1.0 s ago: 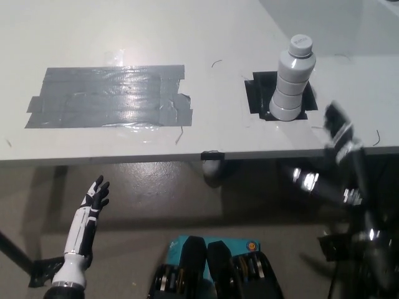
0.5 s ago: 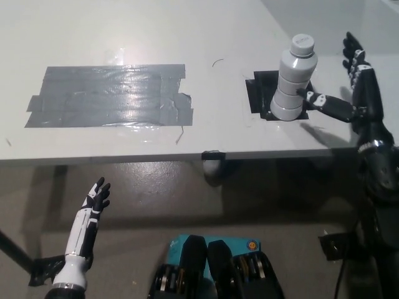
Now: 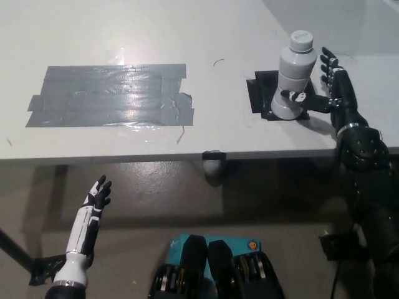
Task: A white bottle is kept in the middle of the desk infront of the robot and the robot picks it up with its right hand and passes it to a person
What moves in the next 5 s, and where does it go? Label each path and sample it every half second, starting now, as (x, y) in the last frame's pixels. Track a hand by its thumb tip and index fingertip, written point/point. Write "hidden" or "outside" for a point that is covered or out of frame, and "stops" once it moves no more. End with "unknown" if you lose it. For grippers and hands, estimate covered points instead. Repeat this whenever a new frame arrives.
white bottle: (294, 76) (293, 75) (293, 65) (272, 56) (232, 45) (221, 52) (223, 58) (221, 47) (210, 7) hidden hidden
left robot hand: (97, 184)/(104, 175) (98, 178)/(105, 169) (98, 170)/(105, 162) (98, 169)/(106, 160) (104, 171)/(113, 163) (113, 181)/(121, 173) (115, 190)/(123, 182) (118, 191)/(126, 183) stops
right robot hand: (281, 93)/(323, 47) (273, 93)/(301, 64) (278, 82)/(295, 61) (258, 72)/(275, 53) (219, 60)/(236, 41) (209, 67)/(225, 48) (210, 72)/(228, 51) (211, 73)/(231, 47) (219, 89)/(243, 49) (249, 127)/(277, 73) (276, 197)/(310, 146)
human hand: outside outside outside outside outside (218, 10)/(195, 17) (224, 20)/(199, 30) (224, 20)/(203, 29) outside outside outside

